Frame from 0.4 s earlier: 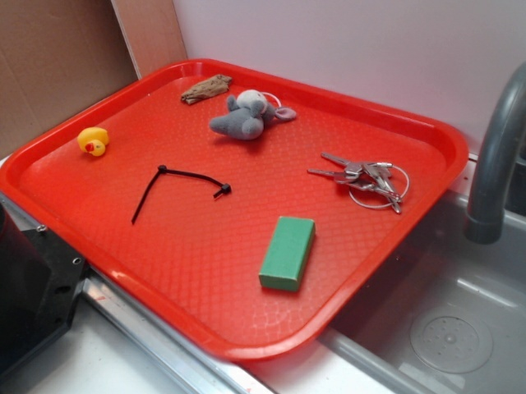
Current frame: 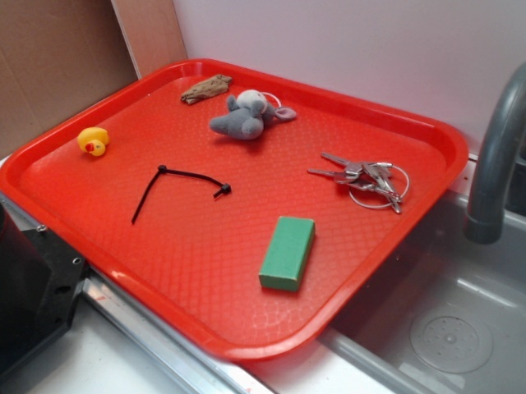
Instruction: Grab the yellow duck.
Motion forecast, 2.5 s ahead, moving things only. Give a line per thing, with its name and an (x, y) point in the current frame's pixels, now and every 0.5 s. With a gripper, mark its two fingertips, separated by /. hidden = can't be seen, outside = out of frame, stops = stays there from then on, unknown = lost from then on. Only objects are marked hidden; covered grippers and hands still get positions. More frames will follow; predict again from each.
robot's right gripper: outside outside outside (86, 83)/(119, 105) (89, 131)/(119, 152) (89, 146)/(110, 160)

